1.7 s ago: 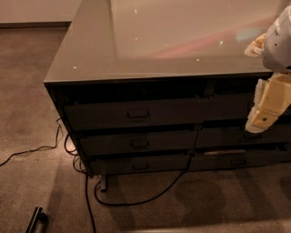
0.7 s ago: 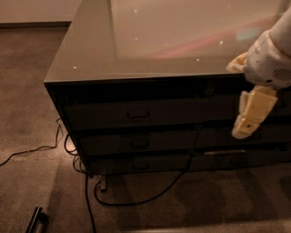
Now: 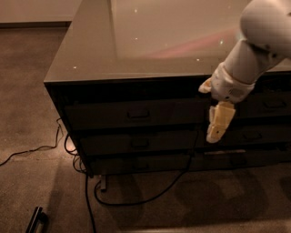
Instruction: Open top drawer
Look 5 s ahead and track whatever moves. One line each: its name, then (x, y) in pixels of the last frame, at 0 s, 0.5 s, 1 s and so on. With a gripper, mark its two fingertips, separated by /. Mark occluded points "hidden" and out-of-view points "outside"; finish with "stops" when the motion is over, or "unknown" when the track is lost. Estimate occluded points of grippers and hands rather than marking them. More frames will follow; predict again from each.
yellow two-finger gripper: (211, 140)/(201, 90) (196, 140)/(186, 94) (185, 139)/(175, 96) (176, 137)/(166, 97) (167, 135)/(157, 98) (159, 132)/(149, 96) (161, 129)/(153, 94) (164, 127)/(158, 92) (168, 132)/(164, 96) (168, 136)/(164, 99) (166, 138)/(163, 101)

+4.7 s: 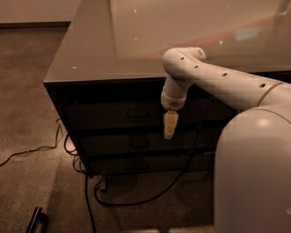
yellow two-finger gripper: (168, 138)/(165, 100) (166, 138)/(163, 101) (163, 138)/(161, 101) (161, 136)/(159, 103) (160, 130)/(159, 106) (160, 124)/(159, 109) (164, 122)/(163, 111) (163, 122)/(163, 111) (163, 123)/(162, 111) (164, 134)/(162, 104) (166, 139)/(162, 101)

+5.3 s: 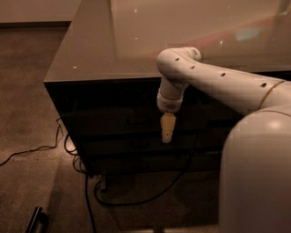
yellow two-finger gripper: (166, 142)/(163, 103) (167, 144)/(164, 105) (165, 144)/(164, 108) (165, 139)/(164, 111) (166, 141)/(164, 111) (168, 147)/(164, 109) (169, 147)/(166, 107) (170, 146)/(167, 106) (167, 146)/(165, 107) (165, 146)/(162, 109) (162, 146)/(161, 111)

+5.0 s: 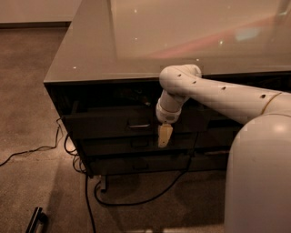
gray drawer with metal handle: (137, 116) (138, 119) (138, 121) (138, 124) (138, 124) (138, 124) (138, 124) (138, 125) (139, 133) (140, 138) (139, 134)
green chip bag: (135, 95) (135, 97) (136, 100) (136, 102) (136, 102) (136, 102) (136, 102) (136, 104) (138, 112) (138, 118) (138, 113)
yellow two-finger gripper: (162, 146)/(161, 111) (161, 137)/(161, 118) (161, 134)/(161, 121) (161, 136)/(161, 124) (162, 142)/(160, 121) (165, 149)/(161, 117) (169, 152)/(165, 115) (170, 152)/(168, 124) (172, 156)/(170, 138) (174, 161)/(172, 147) (175, 163)/(172, 139)

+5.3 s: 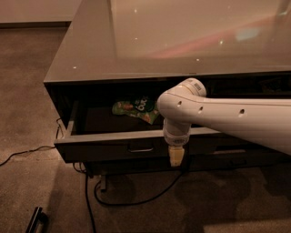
gray drawer with metal handle: (139, 131) (139, 129) (139, 129) (139, 134) (140, 144) stops
green chip bag: (137, 108) (137, 107) (137, 107) (138, 113) (139, 124) stops
yellow two-finger gripper: (176, 166)/(172, 132) (177, 171)/(172, 128) (174, 165)/(170, 130) (176, 159)/(173, 141) (180, 170)/(178, 156) (180, 171)/(178, 157) (181, 172)/(178, 157) (187, 185)/(182, 162) (194, 203)/(182, 153) (188, 186)/(174, 135) (183, 169)/(165, 117)

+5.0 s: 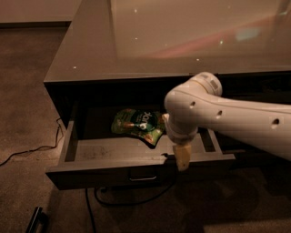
gray drawer with metal handle: (140, 145) (140, 145) (140, 145) (140, 145) (140, 145) (140, 146) (140, 147) (141, 151) (141, 154) (142, 157) (142, 158)
green chip bag: (139, 126) (139, 126) (139, 126) (139, 126) (139, 126) (139, 126) (139, 128) (139, 132) (139, 137) (139, 140) (140, 141)
yellow two-finger gripper: (183, 169)/(165, 117) (180, 155)/(161, 106) (175, 145)/(163, 113) (172, 140)/(166, 125) (172, 145)/(168, 134) (172, 151)/(169, 143) (173, 158)/(171, 152) (175, 164)/(173, 158) (178, 170)/(176, 164) stops

